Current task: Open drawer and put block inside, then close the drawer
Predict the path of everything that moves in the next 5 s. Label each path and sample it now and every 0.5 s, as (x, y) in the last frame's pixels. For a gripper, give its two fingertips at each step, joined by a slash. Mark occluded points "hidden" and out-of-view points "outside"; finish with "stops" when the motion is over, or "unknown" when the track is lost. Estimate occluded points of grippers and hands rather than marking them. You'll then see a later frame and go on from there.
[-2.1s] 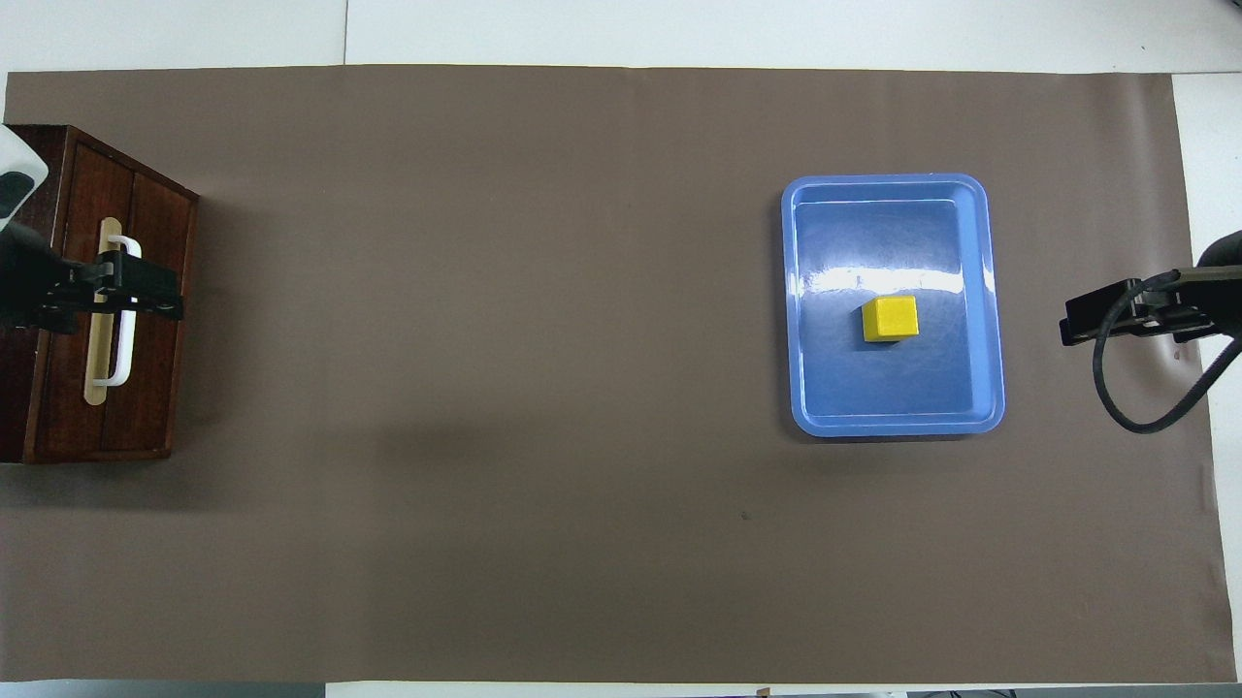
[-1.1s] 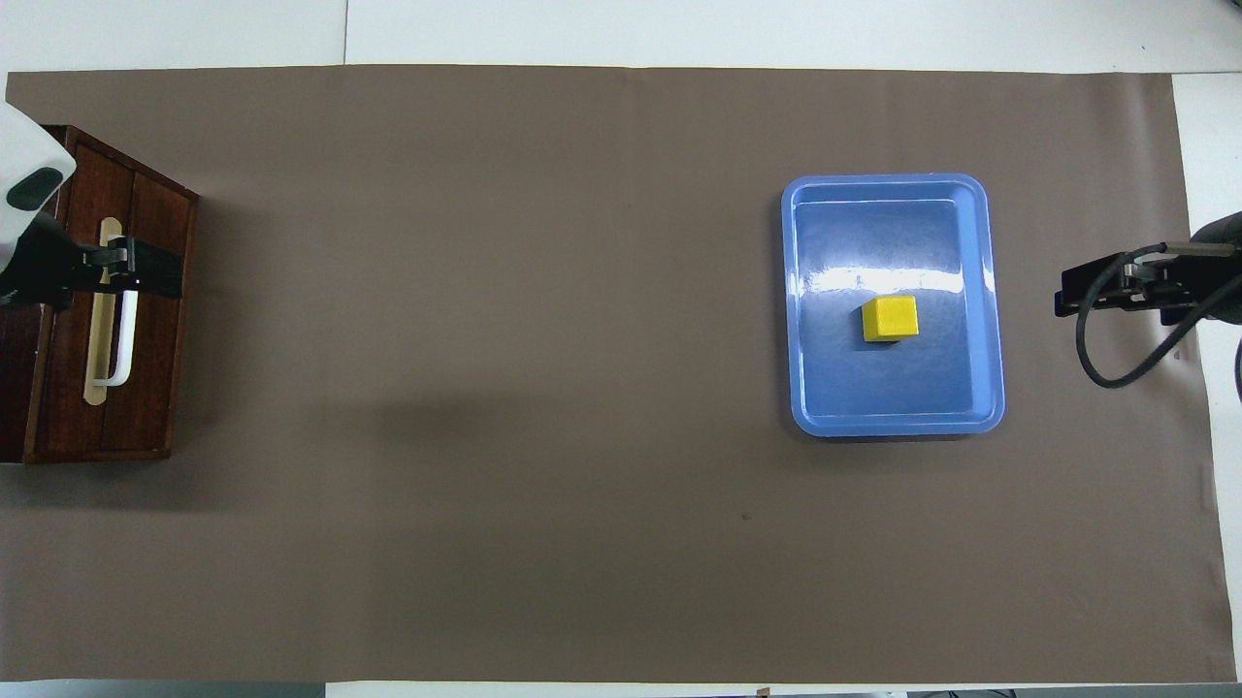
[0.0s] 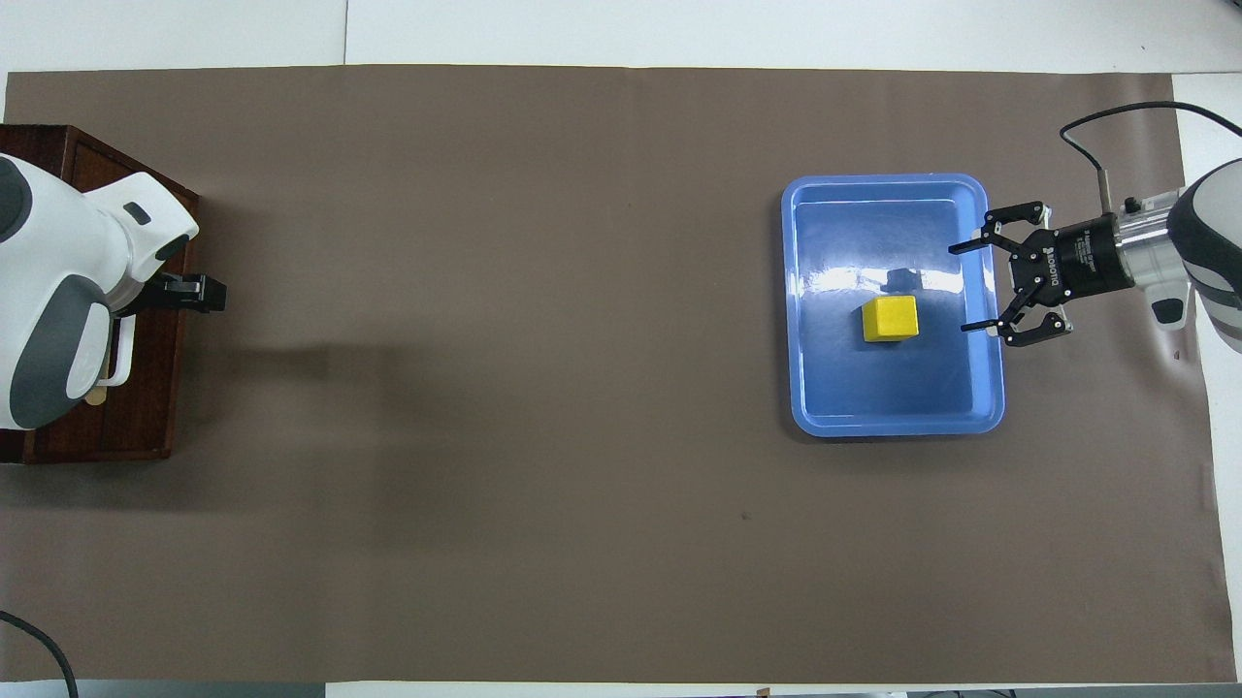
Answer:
yellow block: (891, 318) (891, 318) (891, 318) (891, 318) (891, 318) (890, 317) (889, 314) (828, 246) (652, 246) (561, 285) (550, 285)
wooden drawer with white handle: (54, 302) (54, 302) (75, 302) (115, 303) (140, 304) stops
robot's left gripper: (202, 303)/(111, 297) (211, 299)/(124, 294) (254, 291)/(169, 281) (316, 290)/(234, 282) (347, 296)/(266, 290) (347, 294)/(265, 290) (331, 273)/(241, 277) (317, 266)/(230, 305) (329, 239)/(288, 323) (403, 223)/(394, 314) (467, 207)/(469, 293)
robot's right gripper: (962, 325)/(950, 253) (938, 351)/(926, 282) (919, 347)/(913, 280) (904, 351)/(899, 285) (897, 358)/(893, 295) (893, 347)/(889, 304) (893, 338)/(888, 298) (828, 272)/(822, 226) (651, 281)/(648, 234) (575, 319)/(569, 271) (571, 315)/(566, 266)

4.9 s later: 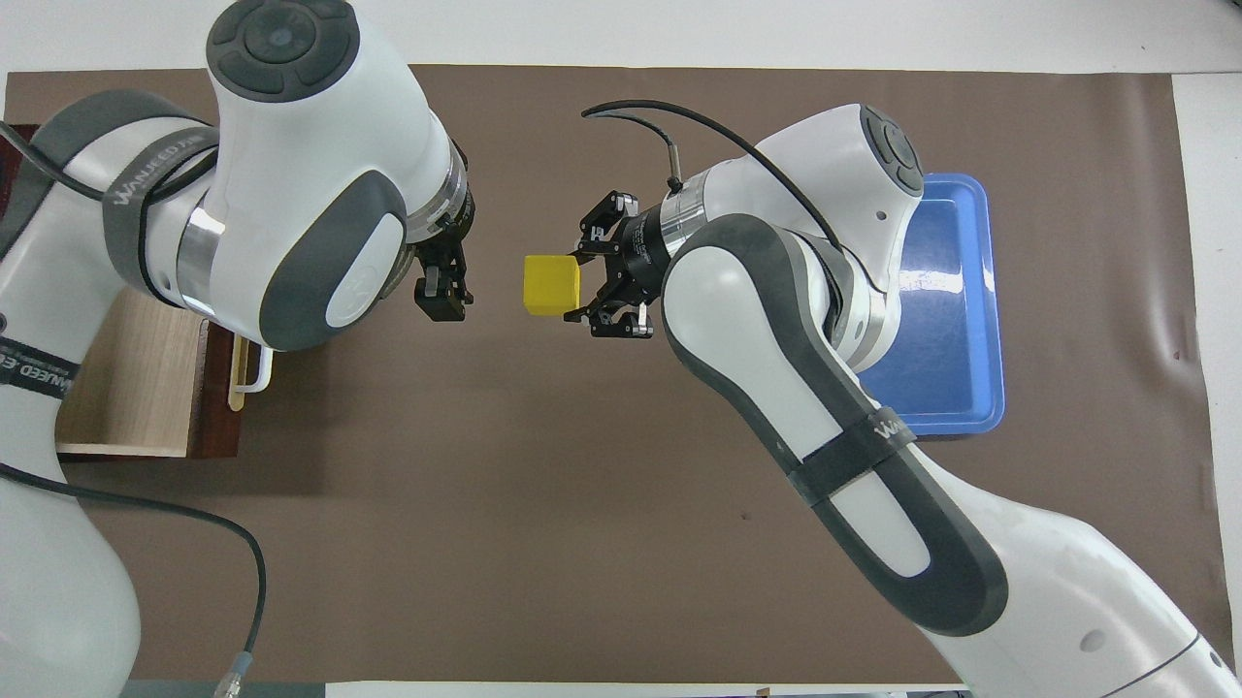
yellow block: (551, 285) (547, 286) (545, 288) (545, 289) (539, 287) (467, 266) (258, 228) (100, 238) (123, 259) (150, 277) (158, 285)
robot's left gripper: (461, 209)/(460, 294) (509, 225)/(509, 312) (525, 253)/(523, 336) (533, 260)/(535, 322) (529, 263)/(531, 311) (480, 249)/(482, 297) (268, 201)/(262, 253) (77, 214)/(62, 265) (122, 241)/(113, 286) (147, 256)/(141, 300) (152, 264)/(147, 308)
robot's right gripper: (571, 315)/(566, 266) (563, 319)/(558, 270) (563, 316)/(558, 267) (561, 318)/(556, 269) (565, 321)/(558, 255) (674, 303)/(656, 220) (937, 307)/(868, 244) (1132, 316)/(1022, 305) (1166, 310)/(1057, 311) (1167, 317)/(1059, 319) (1166, 319)/(1058, 321)

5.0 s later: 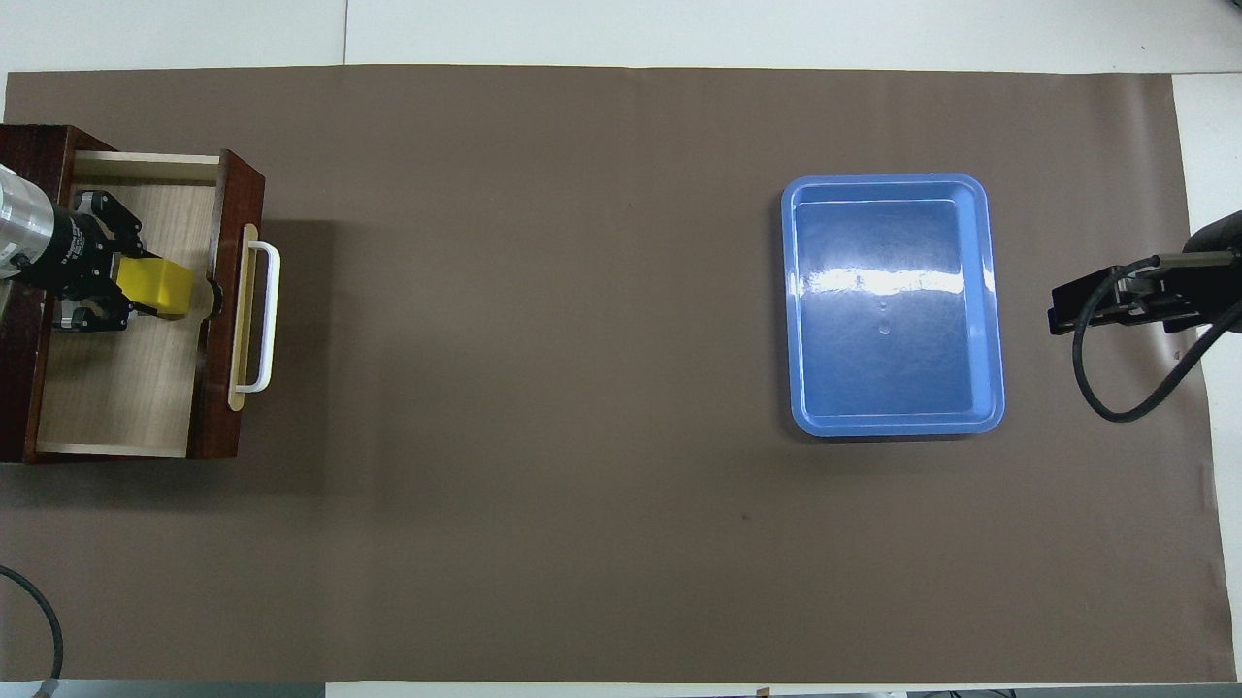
yellow block: (157, 285) (163, 287) (163, 287) (163, 287) (129, 287) hidden hidden hidden hidden hidden hidden
wooden drawer with white handle: (146, 304) (146, 304) (146, 304) (146, 304) (121, 304) (73, 302) (54, 302) stops
robot's left gripper: (152, 264)/(147, 308) (134, 199)/(123, 284) (244, 215)/(233, 296) (269, 242)/(256, 319) (210, 230)/(198, 309) (127, 227)/(113, 306) (87, 229)/(70, 310) (111, 221)/(79, 301) (175, 262)/(99, 329) (231, 320)/(133, 356) (209, 335)/(106, 352)

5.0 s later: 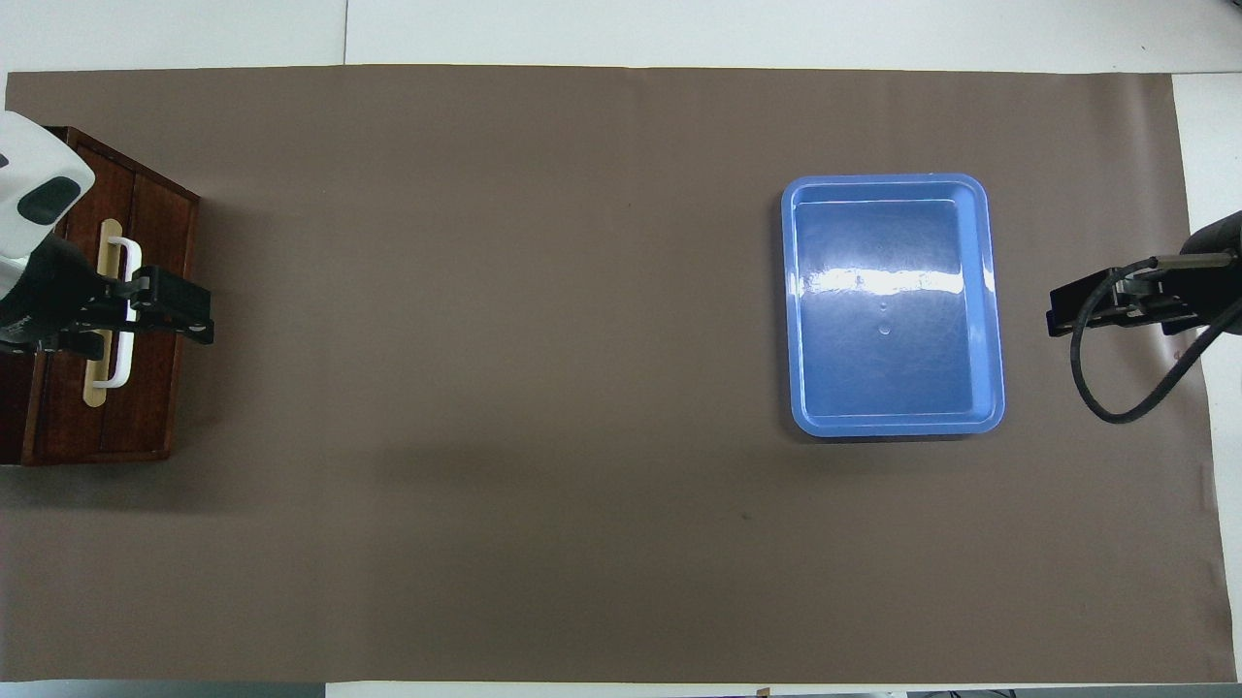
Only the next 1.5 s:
robot's left gripper: (206, 333)/(103, 350) (174, 327)/(74, 340) (174, 325)/(74, 338) (168, 311)/(68, 324)

